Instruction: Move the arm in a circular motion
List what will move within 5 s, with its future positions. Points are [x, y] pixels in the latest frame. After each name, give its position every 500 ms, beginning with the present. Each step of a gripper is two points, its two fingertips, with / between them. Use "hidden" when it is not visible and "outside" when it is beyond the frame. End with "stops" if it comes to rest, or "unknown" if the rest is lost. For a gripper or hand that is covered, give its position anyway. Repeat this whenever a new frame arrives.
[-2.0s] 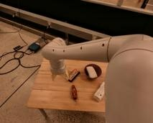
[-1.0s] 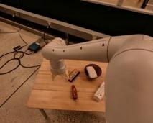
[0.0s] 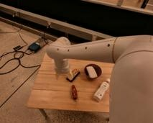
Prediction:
robot's right gripper: [56, 80]/[71, 79] [70, 73]/[85, 73] [78, 63]/[91, 64] [76, 58]/[88, 58] [65, 59]/[77, 57] [52, 66]/[64, 62] [52, 71]/[64, 67] [60, 76]/[73, 73] [74, 76]/[88, 76] [89, 69]/[103, 71] [89, 63]/[102, 64]

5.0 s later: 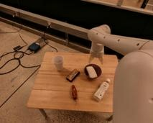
robot's right gripper: [89, 63]/[102, 64] [80, 58]/[92, 58] [69, 60]/[81, 58] [59, 64]/[71, 61] [54, 73]/[66, 67] [56, 81]/[68, 76] [67, 84]/[81, 81] [86, 78]/[101, 79] [92, 68]/[106, 70] [85, 62]/[97, 64] [73, 64]/[85, 65]

